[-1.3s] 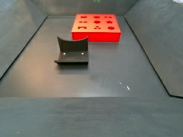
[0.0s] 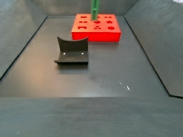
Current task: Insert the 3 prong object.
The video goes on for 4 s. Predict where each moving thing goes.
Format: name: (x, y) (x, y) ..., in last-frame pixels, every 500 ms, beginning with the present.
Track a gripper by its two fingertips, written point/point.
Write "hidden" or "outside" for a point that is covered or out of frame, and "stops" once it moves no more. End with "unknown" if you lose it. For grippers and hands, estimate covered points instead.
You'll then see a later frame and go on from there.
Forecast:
green three-prong peg: (95, 9) (96, 10) (97, 11) (98, 12) (97, 12) (97, 13) (98, 14) (99, 15) (97, 17)
robot gripper: outside outside outside outside outside (92, 1)/(102, 0) (93, 4)/(103, 2) (94, 8)/(103, 7) (92, 12)/(101, 10)

